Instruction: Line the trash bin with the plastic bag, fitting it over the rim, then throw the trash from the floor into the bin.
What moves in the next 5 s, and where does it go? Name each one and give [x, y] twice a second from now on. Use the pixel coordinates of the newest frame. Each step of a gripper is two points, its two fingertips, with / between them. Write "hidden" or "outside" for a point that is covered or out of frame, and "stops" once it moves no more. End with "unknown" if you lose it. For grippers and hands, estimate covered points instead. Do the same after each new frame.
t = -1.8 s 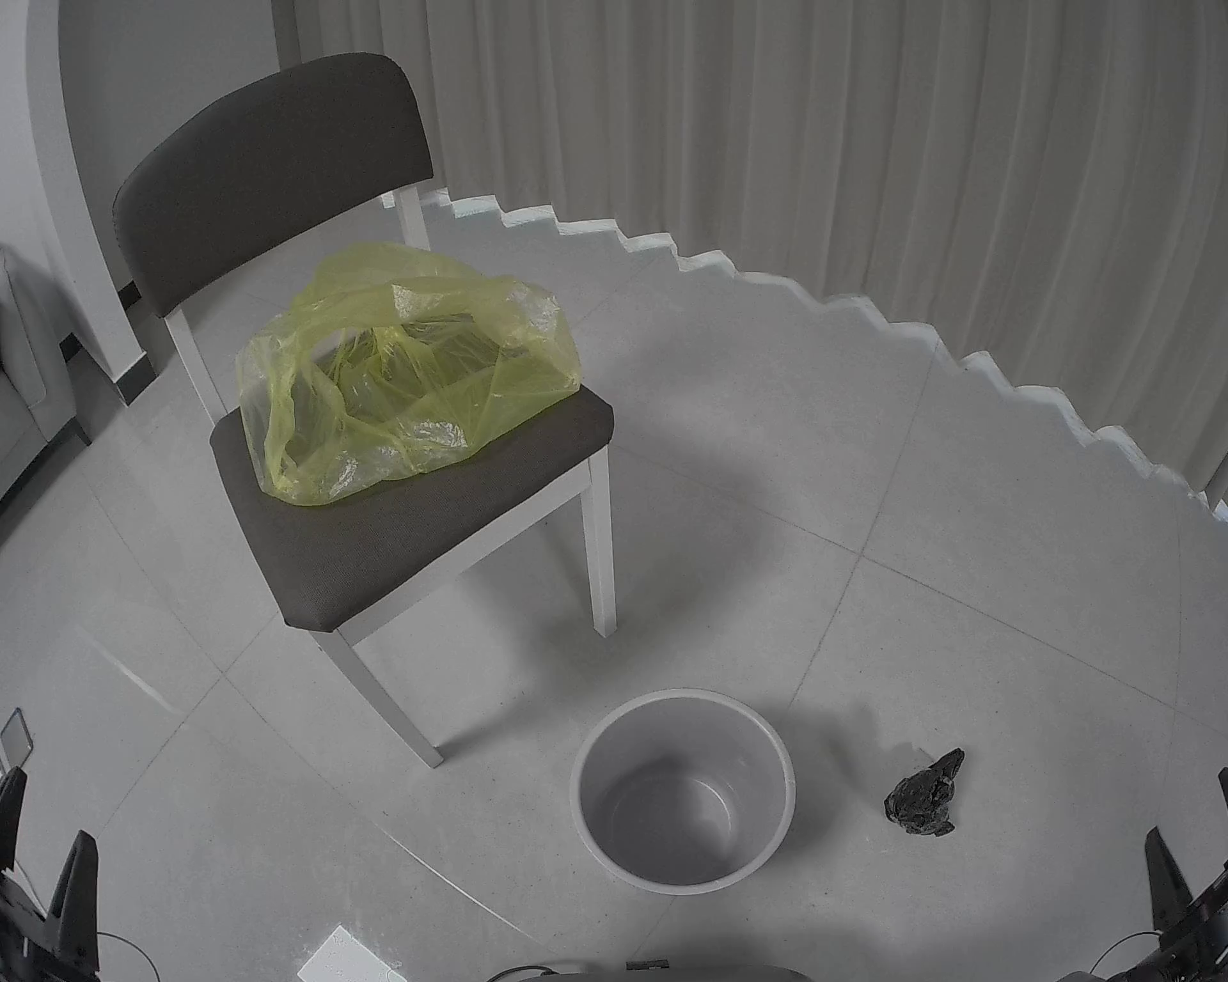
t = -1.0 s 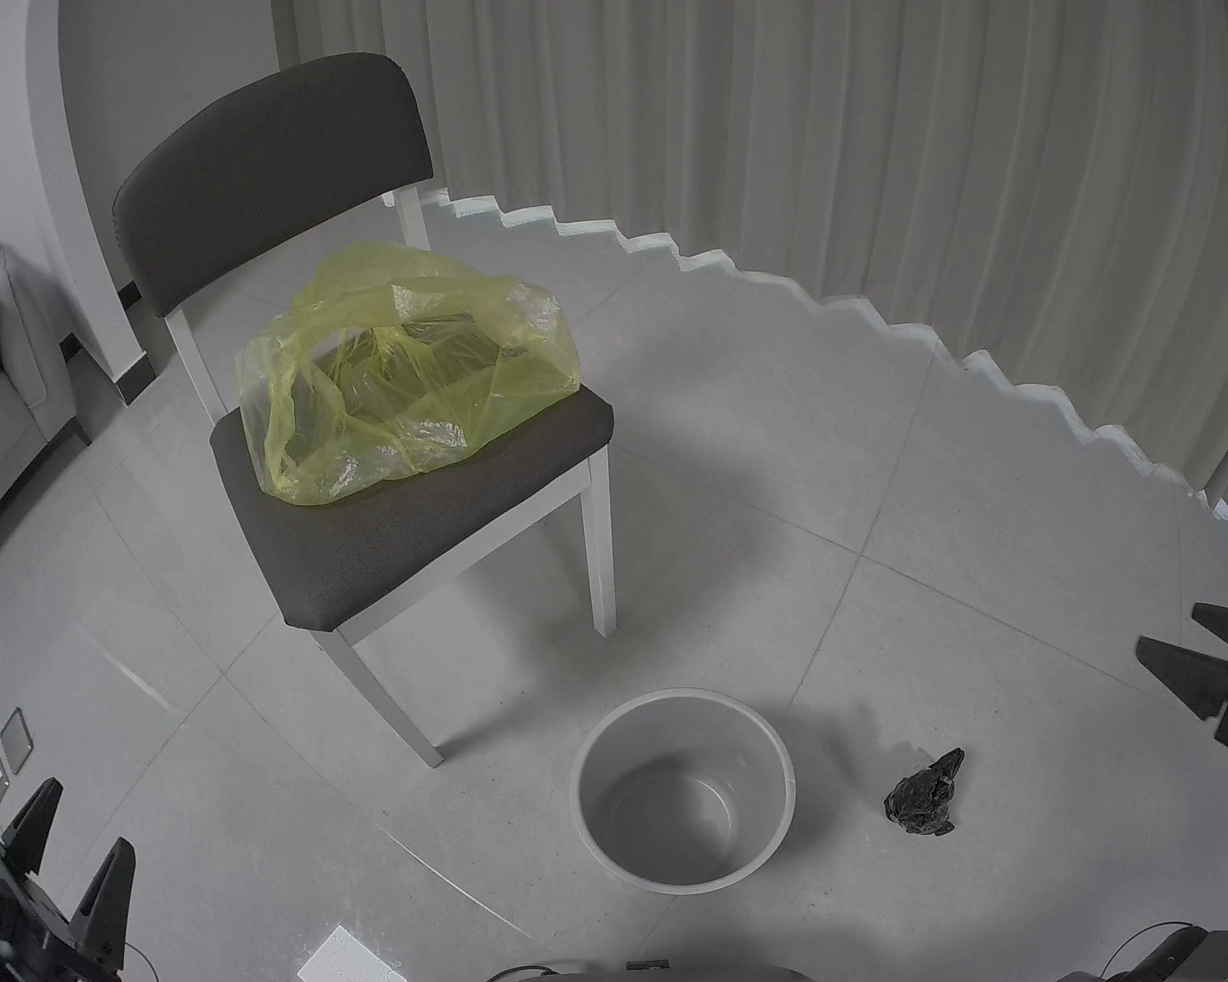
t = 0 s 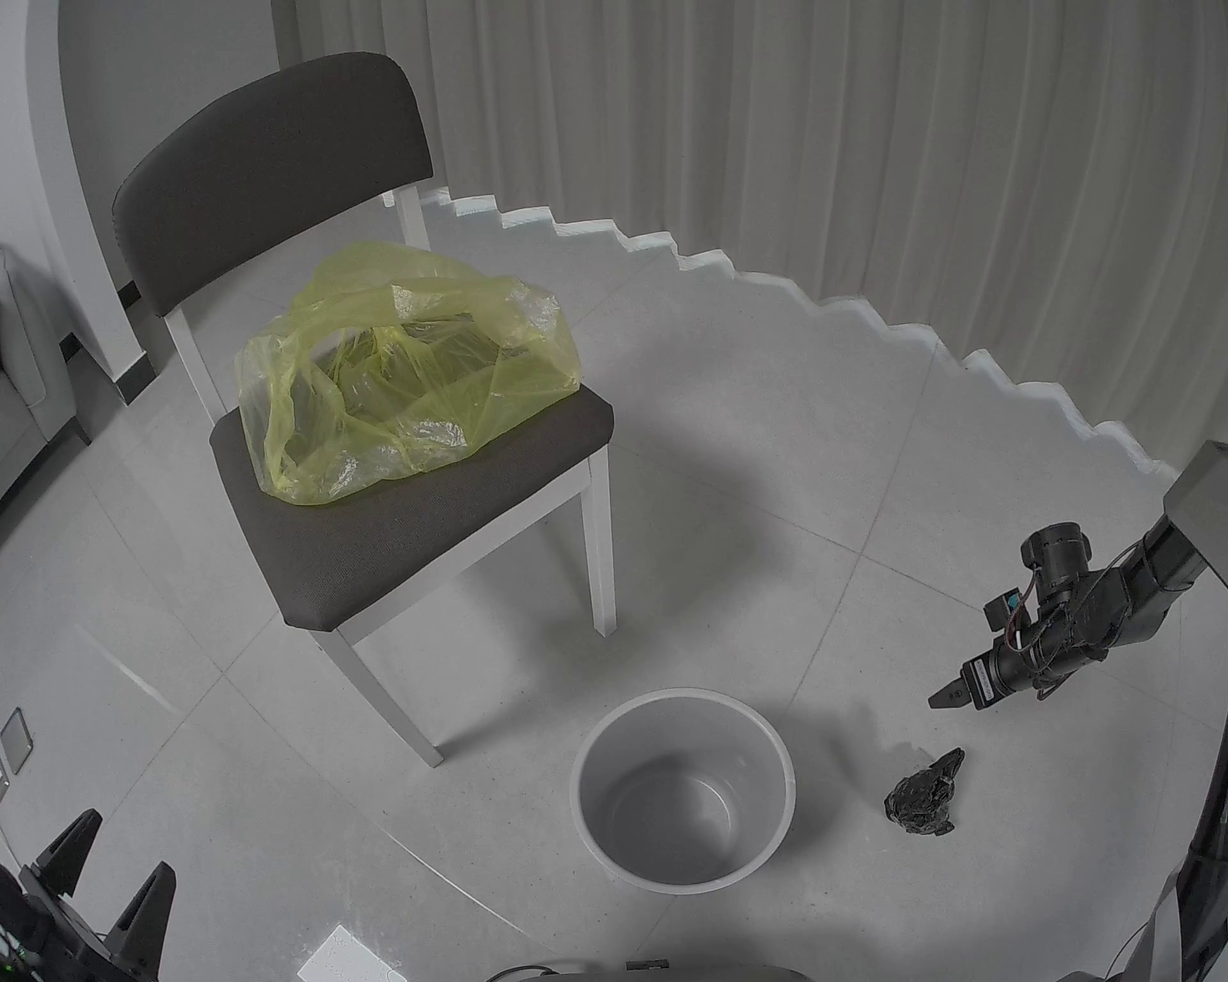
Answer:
yellow plastic bag: [407, 376] [407, 376] [411, 343] [411, 343] [411, 343] [411, 343] [411, 343] [411, 343] [417, 329] [417, 321] [394, 371]
gray round trash bin: [683, 790] [683, 790] [677, 744] stops
robot's left gripper: [104, 819]/[177, 874] [120, 825]/[178, 903] [115, 820]/[171, 914] [110, 805]/[163, 896] [109, 616]/[153, 634] [220, 419]/[296, 390] [263, 403]/[336, 380] [275, 416]/[343, 397] [297, 392]/[300, 391] [331, 336]/[335, 335] [383, 262]/[386, 262]
robot's right gripper: [934, 705]/[993, 676] [931, 738]/[988, 709] [925, 715]/[982, 686] [887, 682]/[945, 657] [871, 660]/[931, 634] [853, 621]/[916, 596] [848, 586]/[913, 561] [856, 569]/[921, 545] [854, 529]/[920, 509] [846, 465]/[913, 453] [833, 332]/[896, 349]

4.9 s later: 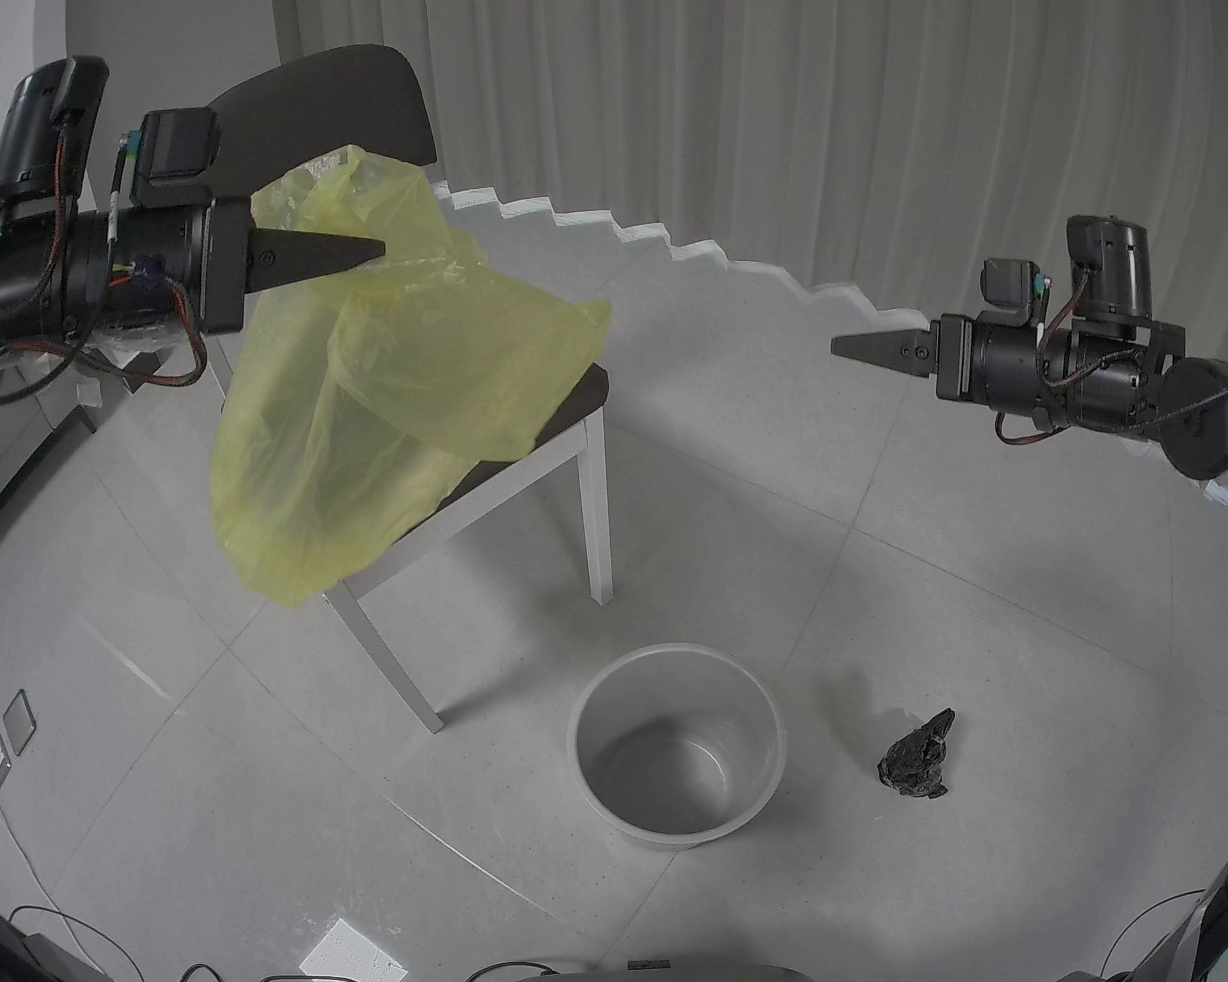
yellow plastic bag: [382, 364] [441, 399] [501, 434] [548, 460] [544, 447] [540, 434] [548, 441] [604, 527] [675, 639] [693, 663] [711, 687]
robot's left gripper: [376, 261]/[380, 261] [403, 312]/[406, 314] [397, 294]/[398, 296] [408, 218]/[410, 219] [398, 215]/[400, 216] [390, 200]/[392, 201] [394, 200]/[396, 200] [437, 407]/[441, 408] [531, 584]/[536, 585] [575, 681]/[580, 682] [613, 661]/[617, 662]
robot's right gripper: [835, 350]/[898, 364] [815, 341]/[880, 357] [765, 375]/[834, 388] [769, 473]/[840, 480] [753, 547]/[824, 547] [744, 573]/[816, 566] [786, 573]/[790, 573] [825, 613]/[828, 612] [862, 678]/[865, 677] [836, 728]/[839, 727] [851, 727]/[854, 726]

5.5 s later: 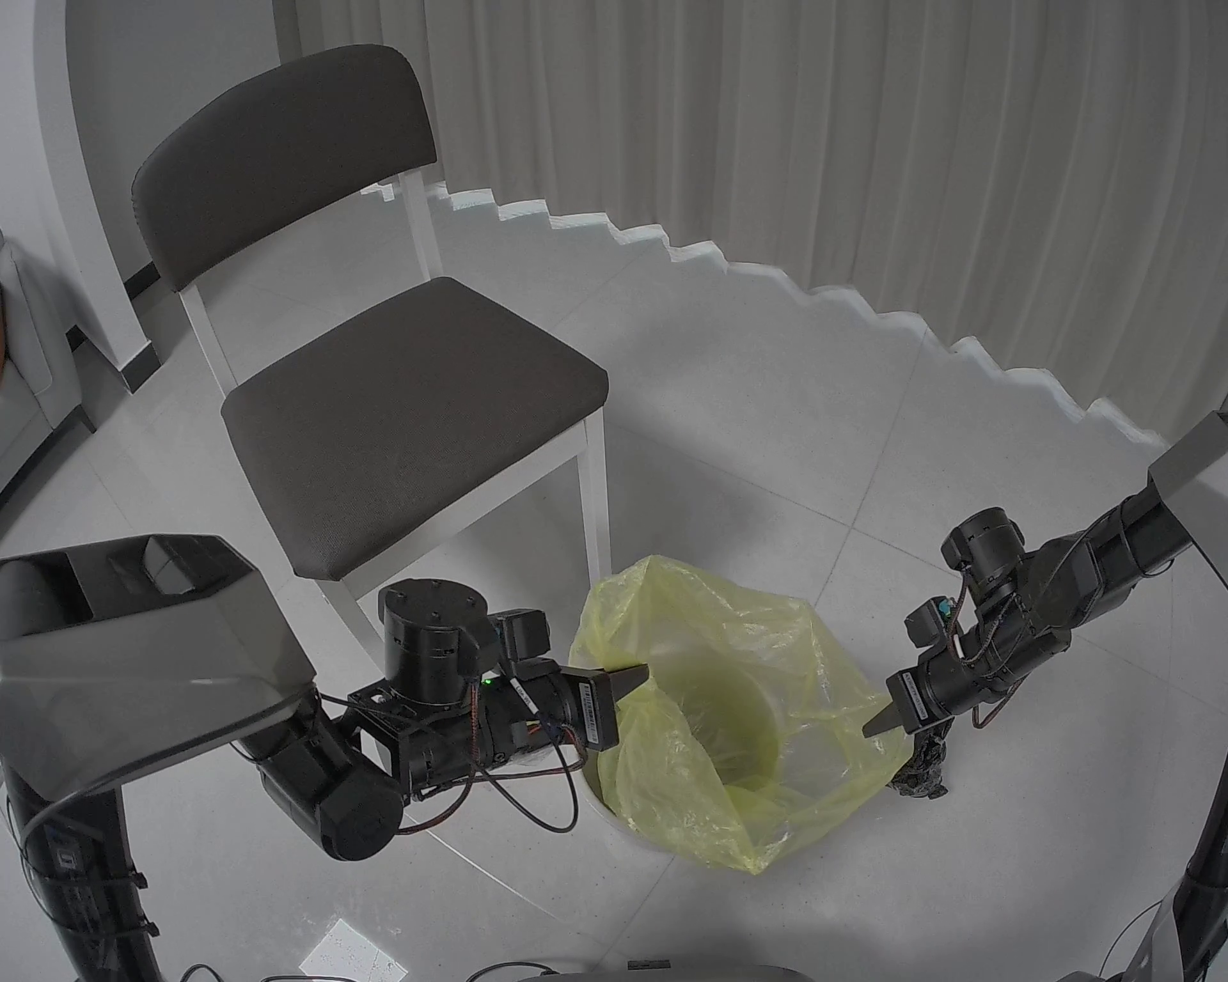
yellow plastic bag: [729, 712] [695, 739] [679, 756] [677, 762] [677, 764] [673, 764] [670, 759] [673, 740] [672, 722] [669, 727] [668, 744]
robot's left gripper: [641, 677]/[645, 677] [573, 728]/[577, 728] [566, 760]/[569, 761] [569, 761]/[573, 761] [573, 769]/[577, 770] [567, 775]/[582, 779] [532, 769]/[606, 787] [520, 724]/[594, 738] [519, 713]/[593, 727] [521, 718]/[594, 730] [530, 714]/[602, 723]
robot's right gripper: [868, 736]/[871, 735] [819, 739]/[821, 738] [811, 756]/[814, 755] [798, 768]/[858, 739] [751, 696]/[815, 662] [690, 694]/[753, 659] [727, 688]/[731, 686] [755, 640]/[759, 638] [770, 609]/[773, 607] [765, 657]/[768, 656] [769, 677]/[772, 676]

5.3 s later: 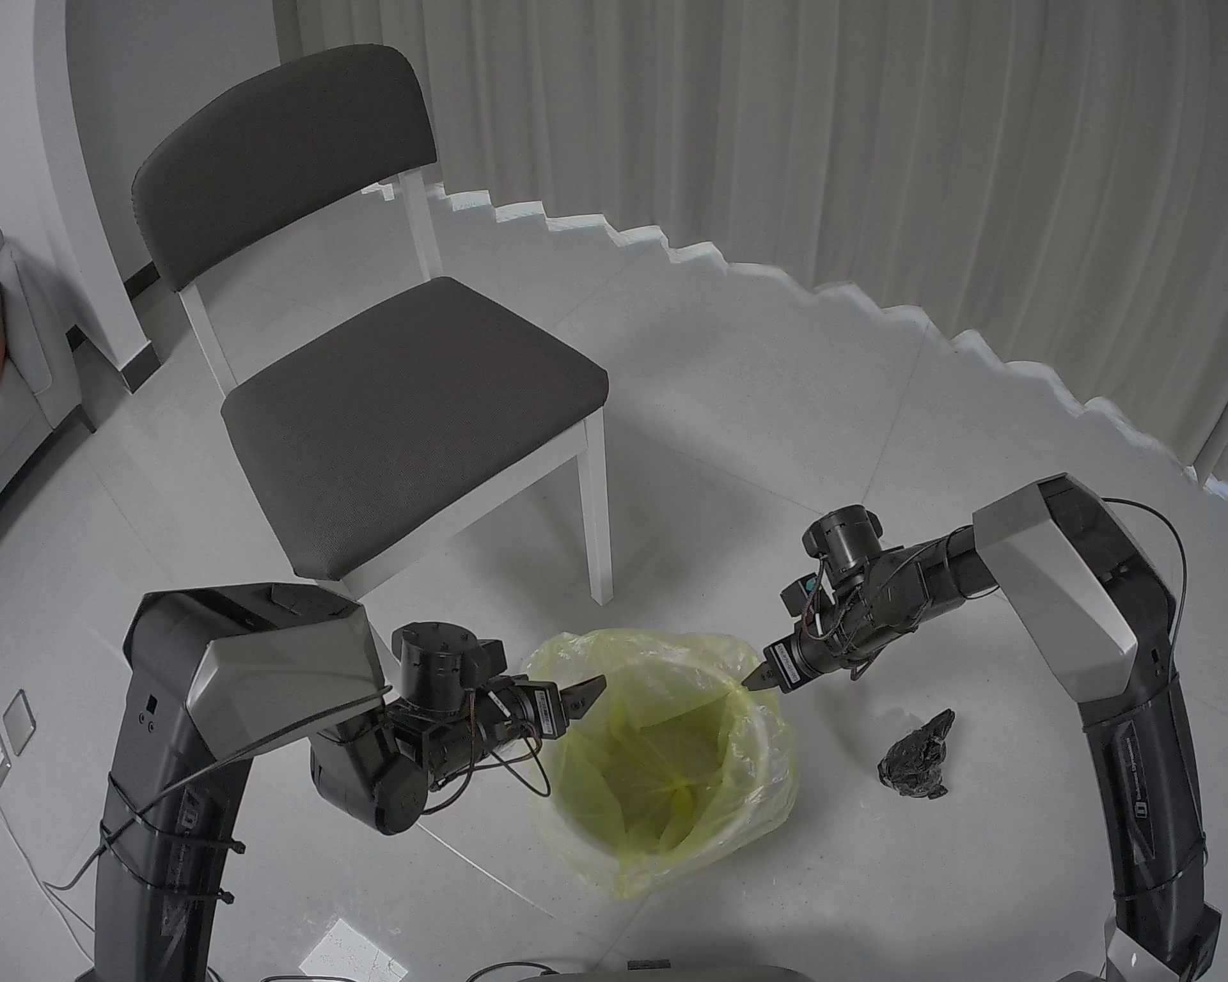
yellow plastic bag: [668, 754] [681, 738] [683, 736] [680, 738] [680, 744] [693, 748] [691, 740] [691, 740] [692, 739] [683, 738] [678, 743]
gray round trash bin: [664, 752] [679, 744] [679, 744] [679, 744] [680, 744] [693, 746] stops
robot's left gripper: [529, 682]/[603, 686] [518, 663]/[591, 664] [528, 666]/[587, 667] [564, 664]/[568, 664] [582, 676]/[586, 676] [547, 672]/[614, 671] [539, 670]/[614, 668] [531, 670]/[607, 668] [536, 674]/[613, 673] stops
robot's right gripper: [748, 689]/[797, 665] [751, 687]/[814, 657] [768, 678]/[831, 650] [779, 677]/[841, 650] [782, 703]/[844, 674] [787, 729]/[849, 699] [784, 723]/[846, 693] [776, 702]/[833, 675] [805, 679]/[807, 678] [787, 676]/[790, 675] [777, 698]/[780, 697]

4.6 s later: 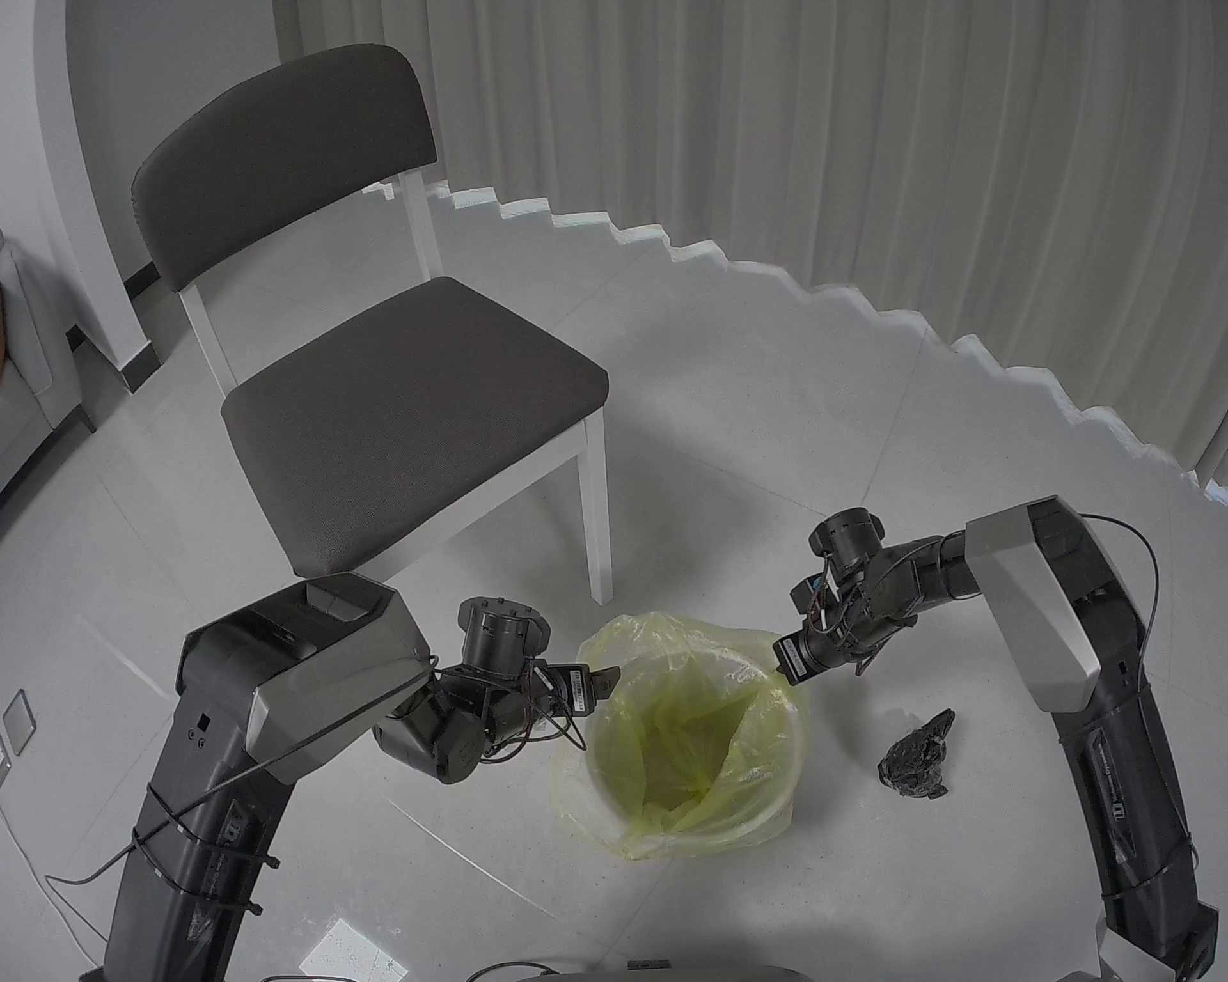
robot's left gripper: [540, 678]/[616, 678] [540, 678]/[616, 678] [538, 672]/[614, 671] [538, 668]/[614, 668] [535, 679]/[612, 680] [576, 683]/[582, 683] [565, 670]/[569, 670] [566, 661]/[570, 661] [552, 669]/[556, 669] stops
robot's right gripper: [783, 675]/[785, 674] [777, 698]/[780, 697] [761, 684]/[821, 659] [787, 674]/[849, 651] [812, 663]/[873, 641] [813, 659]/[874, 637] [814, 658]/[876, 636] [813, 680]/[875, 656] [757, 726]/[828, 685] [698, 746]/[774, 698] [690, 787]/[760, 735]

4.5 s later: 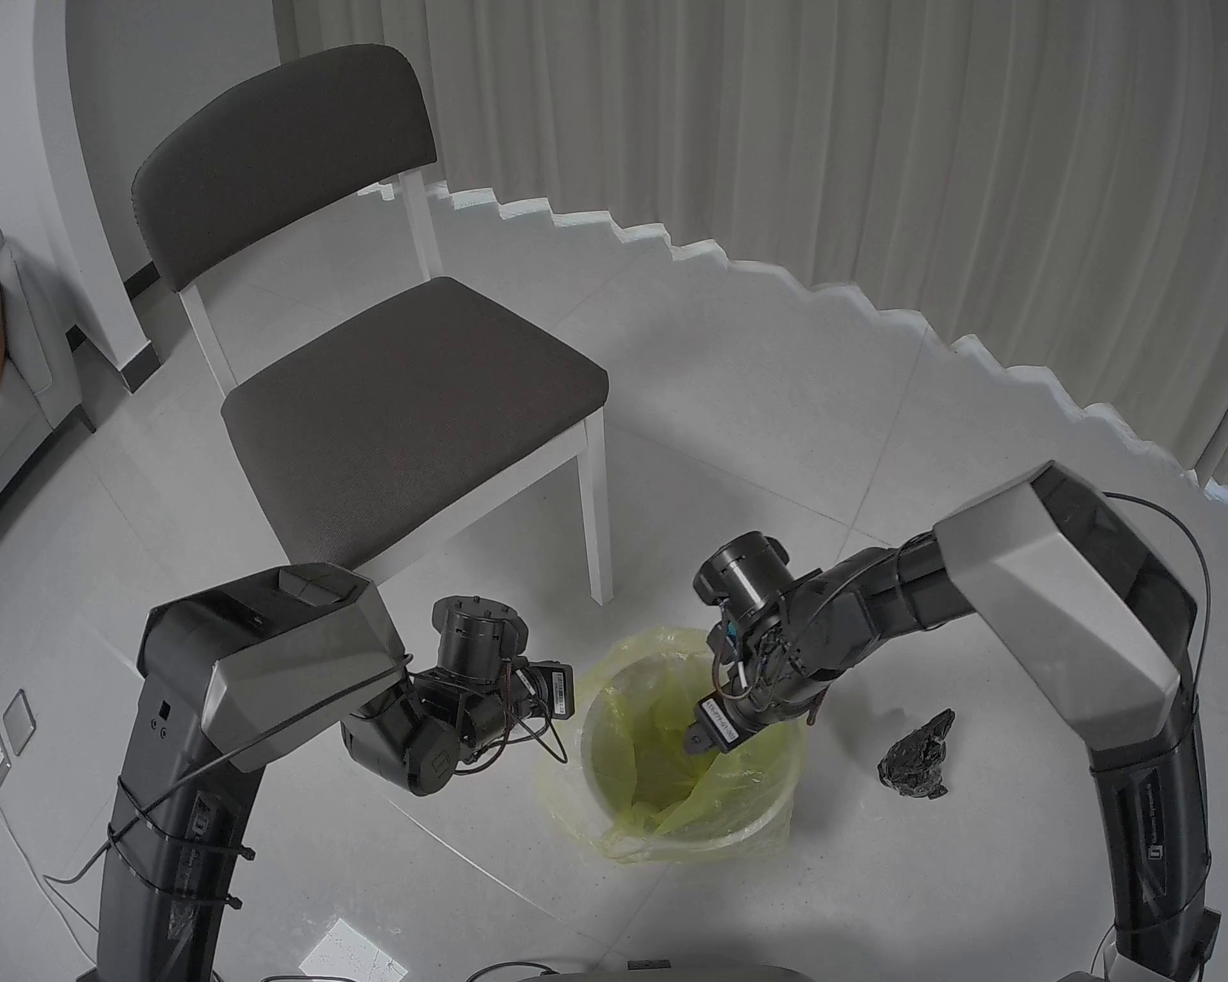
robot's right gripper: [698, 746]/[774, 698] [690, 787]/[760, 735] [734, 781]/[746, 771] [792, 780]/[795, 777] [807, 772]/[810, 770] [745, 790]/[807, 749] [740, 805]/[813, 754] [798, 779]/[801, 776] [835, 766]/[838, 764] [854, 756]/[857, 753] [756, 750]/[759, 747]

